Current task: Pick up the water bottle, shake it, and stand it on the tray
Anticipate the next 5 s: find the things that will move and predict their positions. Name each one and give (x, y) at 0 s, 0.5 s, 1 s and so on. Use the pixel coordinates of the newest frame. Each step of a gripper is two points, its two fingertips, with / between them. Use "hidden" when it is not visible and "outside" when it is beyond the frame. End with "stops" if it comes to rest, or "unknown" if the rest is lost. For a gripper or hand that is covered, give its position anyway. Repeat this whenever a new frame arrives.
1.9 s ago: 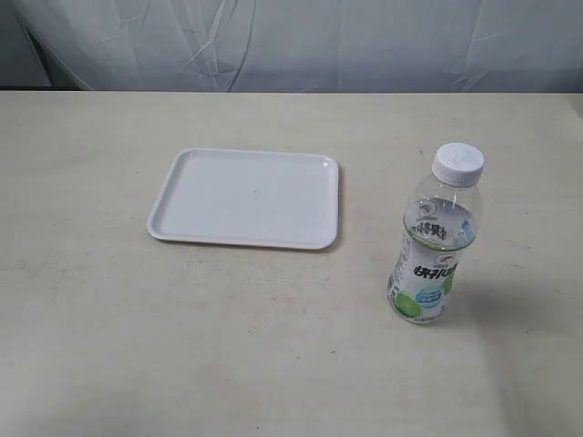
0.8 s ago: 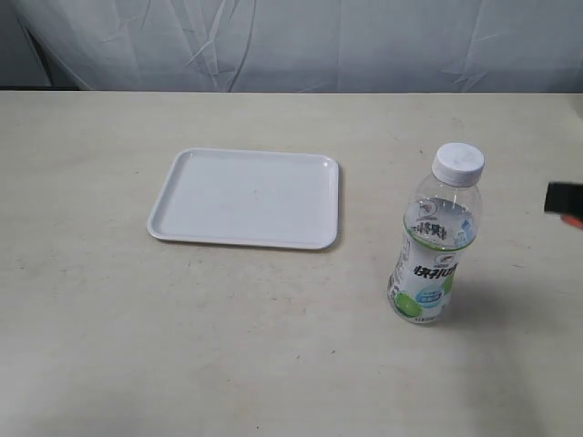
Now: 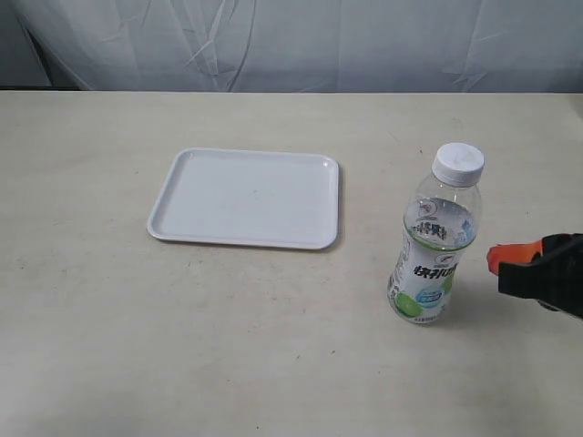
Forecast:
clear water bottle with white cap: (435, 236) (435, 236) (433, 235) (430, 234) (427, 232) (427, 232) (422, 221) (422, 222) (421, 221) (419, 217) (394, 205)
robot's right gripper: (495, 255)/(495, 255) (447, 273)/(520, 276) (421, 258)/(493, 254) (401, 267)/(465, 251) (401, 272)/(453, 252) (394, 267)/(449, 242) (389, 252)/(446, 223) (381, 254)/(438, 232) (382, 255)/(438, 225) (385, 239)/(425, 217) (363, 235)/(400, 219)

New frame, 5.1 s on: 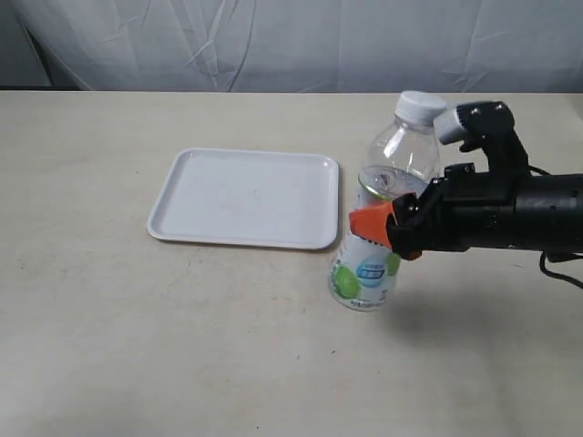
clear water bottle with white cap: (389, 202) (417, 143) (411, 129) (401, 113) (321, 185) (322, 178) (306, 80) (322, 117) (356, 133) (359, 121) (313, 118)
robot's right gripper: (349, 223)/(385, 205) (368, 177)/(418, 152) (365, 152)/(418, 143) (344, 149)/(398, 132) (285, 216)/(335, 182) (282, 213)/(334, 188) (261, 108)/(323, 83) (289, 152)/(344, 122) (297, 170)/(353, 140) (356, 164)/(414, 152) (313, 176)/(365, 161)

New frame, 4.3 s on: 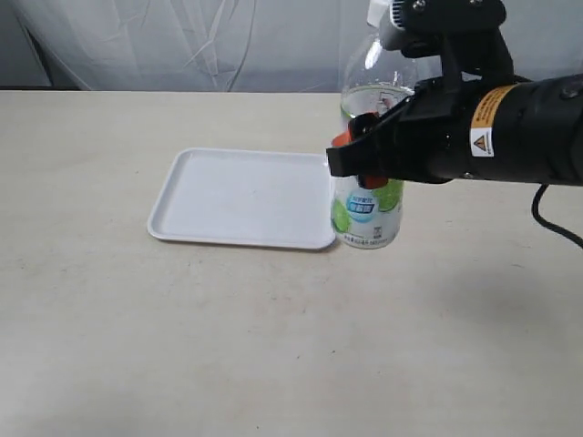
clear water bottle with white cap: (377, 122) (331, 119) (285, 116) (261, 105) (249, 121) (239, 133) (231, 137) (226, 140) stops
robot's right gripper: (332, 151)/(390, 132) (313, 137)/(368, 121) (256, 154)/(304, 136) (234, 129)/(276, 108) (224, 144)/(265, 128) (219, 148)/(260, 133) (200, 163)/(247, 147) (197, 181)/(250, 162) (256, 222)/(269, 213) (303, 209)/(303, 208) (379, 216)/(379, 216)

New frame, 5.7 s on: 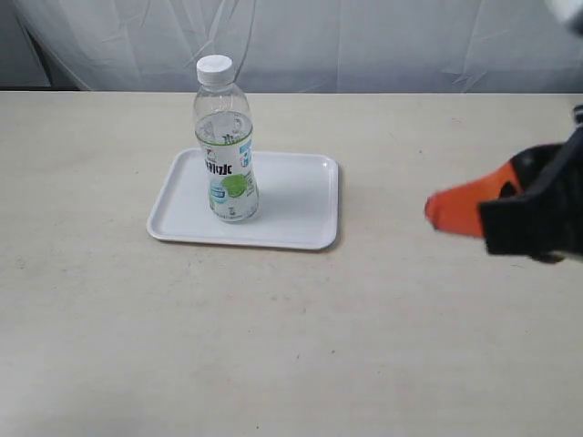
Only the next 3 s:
robot's right gripper: (435, 207)/(436, 207) outside outside outside outside stops

